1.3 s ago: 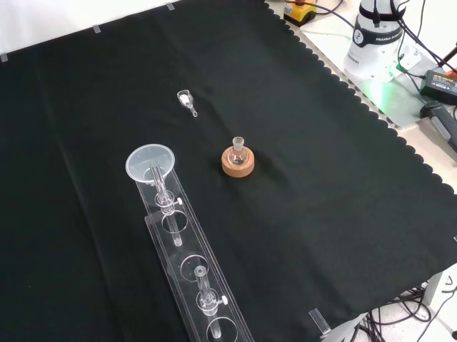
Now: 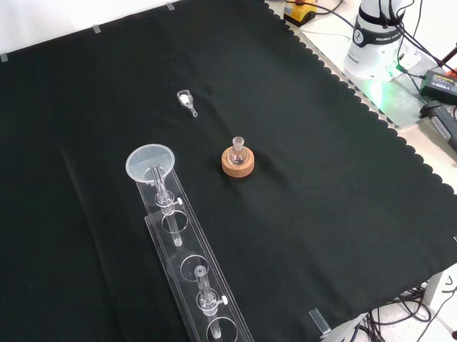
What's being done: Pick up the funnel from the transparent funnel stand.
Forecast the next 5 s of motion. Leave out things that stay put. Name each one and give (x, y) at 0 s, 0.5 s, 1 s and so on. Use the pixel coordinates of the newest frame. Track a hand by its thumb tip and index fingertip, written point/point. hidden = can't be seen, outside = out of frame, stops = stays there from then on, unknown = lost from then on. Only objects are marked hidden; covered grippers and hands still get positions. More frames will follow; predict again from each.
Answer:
five-fingered robot hand: outside (236, 43)/(151, 24) (201, 88)/(111, 80) (194, 123)/(105, 124) (197, 153)/(113, 161) (194, 169)/(113, 181) (189, 175)/(111, 186) (185, 181)/(115, 192) (179, 185)/(111, 190) (177, 187)/(111, 187) (184, 185)/(128, 175)

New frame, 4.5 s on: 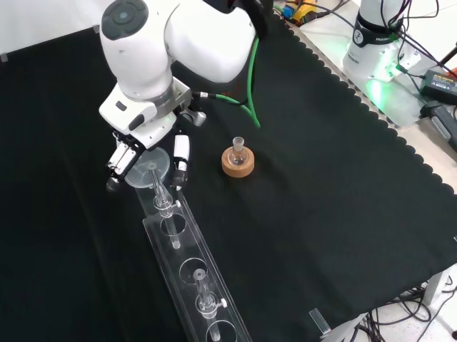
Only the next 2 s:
translucent plastic funnel: (147, 169) (159, 164) (162, 143) (173, 84) (183, 26)
five-fingered robot hand: (177, 187)/(111, 187) (184, 185)/(128, 175) (184, 168)/(126, 148) outside outside

